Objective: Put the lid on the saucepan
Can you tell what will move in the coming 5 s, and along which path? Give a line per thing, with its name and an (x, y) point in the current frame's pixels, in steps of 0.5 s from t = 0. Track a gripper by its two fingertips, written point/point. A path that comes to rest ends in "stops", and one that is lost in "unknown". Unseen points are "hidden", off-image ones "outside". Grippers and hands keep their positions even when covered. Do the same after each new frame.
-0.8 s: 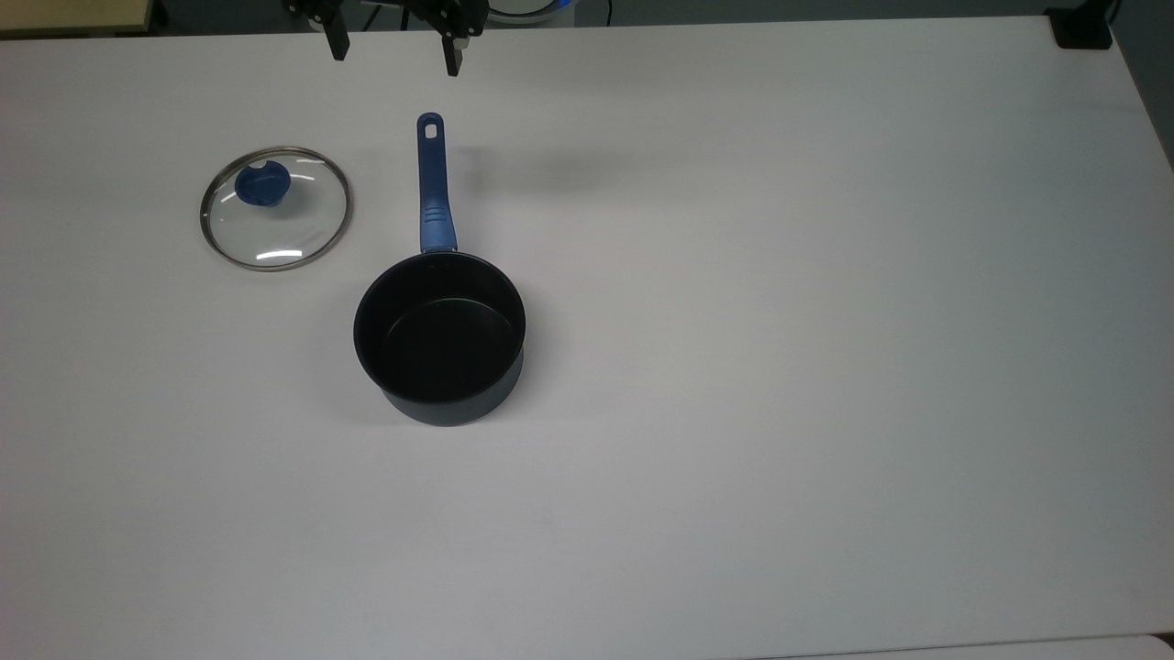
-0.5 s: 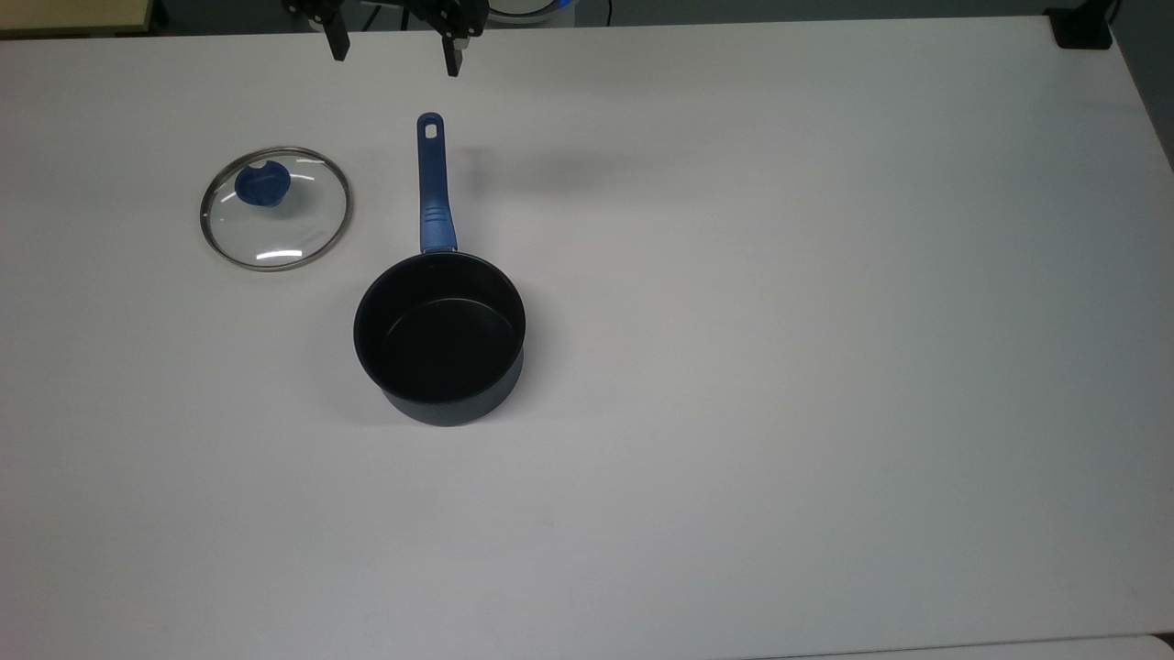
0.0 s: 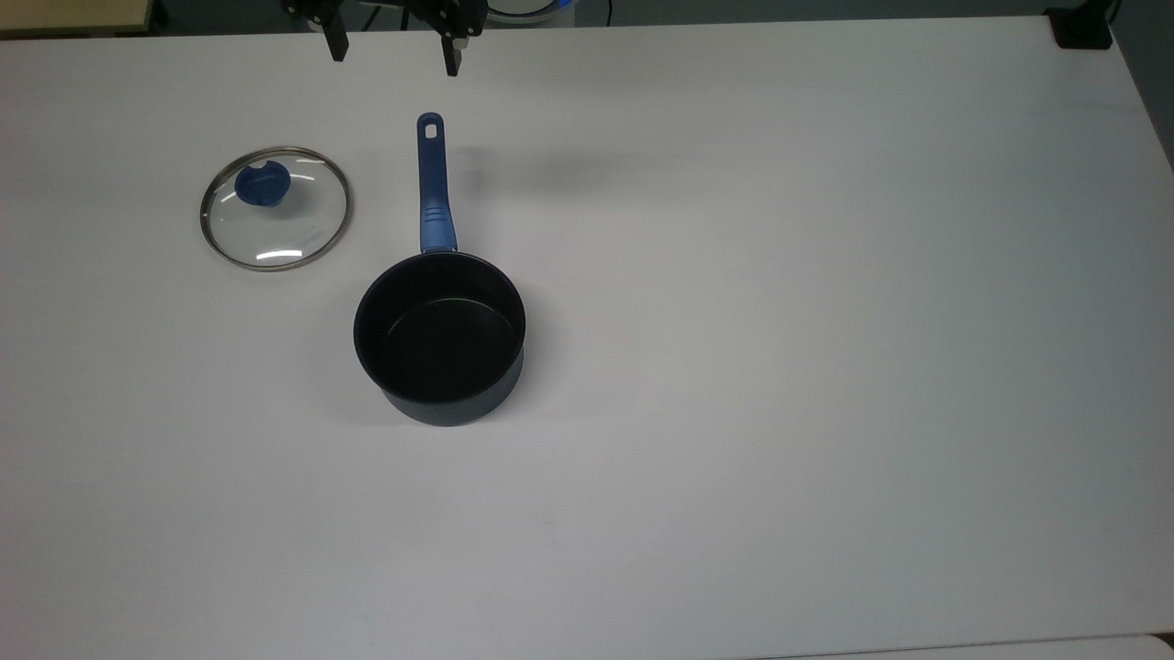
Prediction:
glass lid with blue knob: (275, 207) (275, 207) (275, 207) (274, 206) (268, 196) (282, 197) (395, 275) (435, 327) stops
gripper: (346, 54)/(449, 67) (188, 94)/(286, 91) (222, 174)/(305, 171) (227, 186)/(307, 182) (233, 191)/(288, 189) (212, 162)/(269, 161) (360, 253)/(423, 254) (396, 305)/(456, 307) (389, 298)/(448, 297) (392, 297)/(471, 294) (343, 223)/(443, 231)

